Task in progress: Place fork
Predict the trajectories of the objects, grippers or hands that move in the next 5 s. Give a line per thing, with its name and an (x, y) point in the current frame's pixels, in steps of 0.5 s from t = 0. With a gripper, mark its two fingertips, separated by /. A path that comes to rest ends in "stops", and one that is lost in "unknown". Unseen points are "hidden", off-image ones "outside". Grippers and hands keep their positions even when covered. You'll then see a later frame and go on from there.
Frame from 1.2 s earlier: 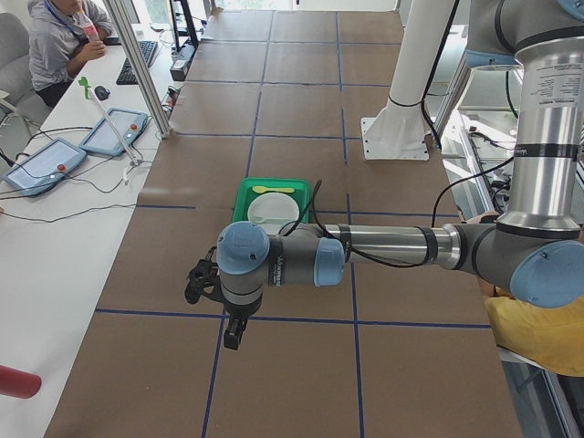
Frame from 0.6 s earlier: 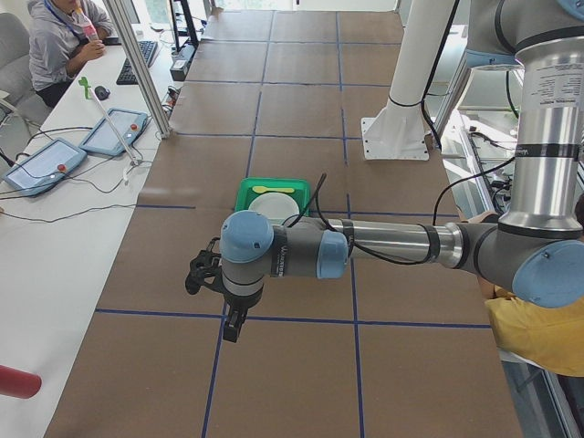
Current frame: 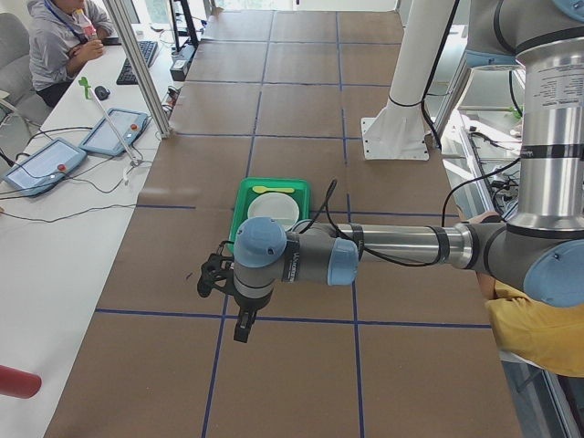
pale green plastic fork: (272, 220) (272, 220) (272, 220) (272, 220) (272, 220) (272, 220) (272, 220) (272, 218) (270, 224) (267, 232) (264, 241)
black robot gripper: (240, 342)/(242, 339) (245, 276)/(246, 272) (252, 242)/(252, 238) (260, 234)/(260, 231) (268, 227)/(268, 223) (269, 227)/(269, 223) (270, 226)/(270, 223) (269, 221)/(269, 219) (268, 226)/(268, 224) (265, 235)/(265, 233) (263, 243)/(263, 241)

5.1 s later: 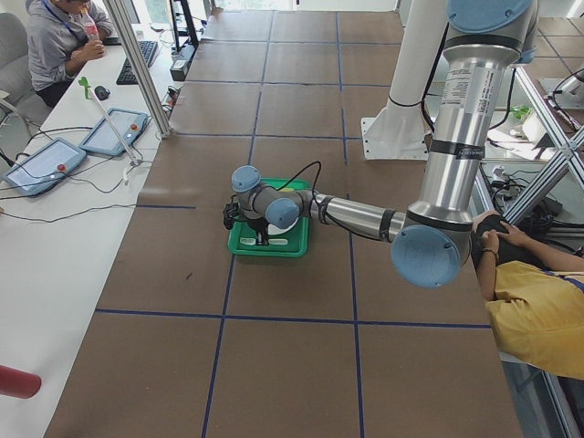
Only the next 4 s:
black robot gripper: (263, 245)/(263, 243) (264, 246)/(264, 244) (250, 256)/(250, 253) (233, 268)/(233, 264) (220, 290)/(221, 286) (223, 342)/(224, 337) (236, 349)/(237, 344) (241, 355)/(243, 350) (237, 354)/(239, 349)

